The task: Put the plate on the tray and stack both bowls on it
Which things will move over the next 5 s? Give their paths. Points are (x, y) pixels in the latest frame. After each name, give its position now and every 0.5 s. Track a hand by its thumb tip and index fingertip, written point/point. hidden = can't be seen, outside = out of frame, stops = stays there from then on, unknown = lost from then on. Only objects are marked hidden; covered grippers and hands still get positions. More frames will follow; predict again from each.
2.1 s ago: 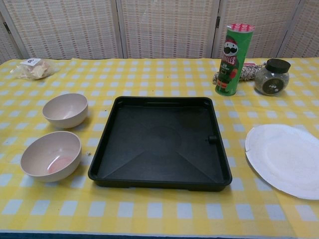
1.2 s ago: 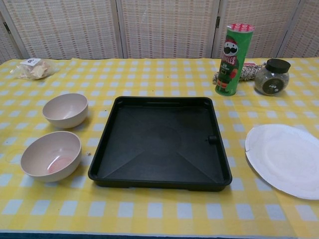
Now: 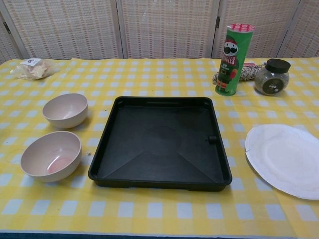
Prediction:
white paper plate: (292, 161) (292, 161) (292, 161) (292, 161) (288, 157) (287, 157) (288, 157) (286, 153) (280, 139) (263, 116) (196, 125)
right robot hand: outside outside (318, 174)/(318, 138) (318, 173)/(318, 140) (318, 170)/(318, 140) (318, 170)/(318, 151) (318, 171)/(318, 160) (318, 167)/(318, 160) (318, 152)/(318, 144) (309, 133)/(310, 125) (238, 140)/(239, 133)

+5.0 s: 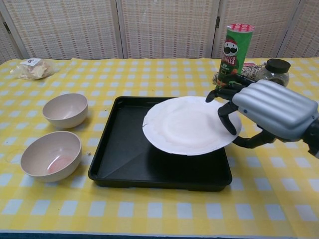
white paper plate: (192, 125) (169, 127) (160, 133) (158, 135) (159, 138) stops
left robot hand: outside outside outside outside outside outside outside (0, 182)/(4, 153) (12, 192)/(21, 167) (29, 188)/(39, 167) (35, 185)/(44, 169)
right robot hand: (233, 140)/(234, 133) (206, 141)/(202, 133) (190, 143)/(183, 131) (191, 145)/(165, 110) (222, 142)/(192, 89) outside outside outside outside outside outside

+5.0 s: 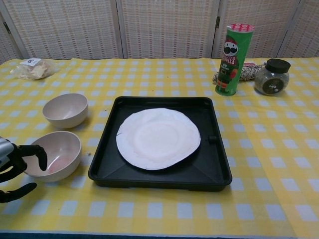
beige bowl with pink stain: (51, 156) (59, 155) (71, 146) (91, 130) (127, 124) (157, 123) (172, 125) (169, 126) (167, 126) stops
left robot hand: (35, 185)/(44, 169) (42, 177)/(46, 169) (47, 163)/(50, 156) (67, 144)/(70, 137) (110, 138)/(112, 131) (140, 136)/(142, 130) (153, 135)/(155, 129) (151, 137)/(158, 111) (125, 133)/(138, 98) (84, 125)/(96, 105) (69, 126)/(80, 108)

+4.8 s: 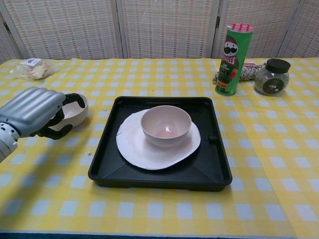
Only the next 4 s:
plain beige bowl: (66, 111) (66, 110) (69, 109) (84, 105) (110, 97) (152, 106) (164, 115) (165, 121) (166, 121)
left robot hand: (71, 126)/(83, 107) (65, 125)/(74, 111) (62, 120)/(65, 114) (68, 115)/(71, 109) (91, 107)/(93, 102) (132, 117)/(134, 111) (146, 126)/(149, 121) (154, 141)/(164, 114) (98, 143)/(116, 89)

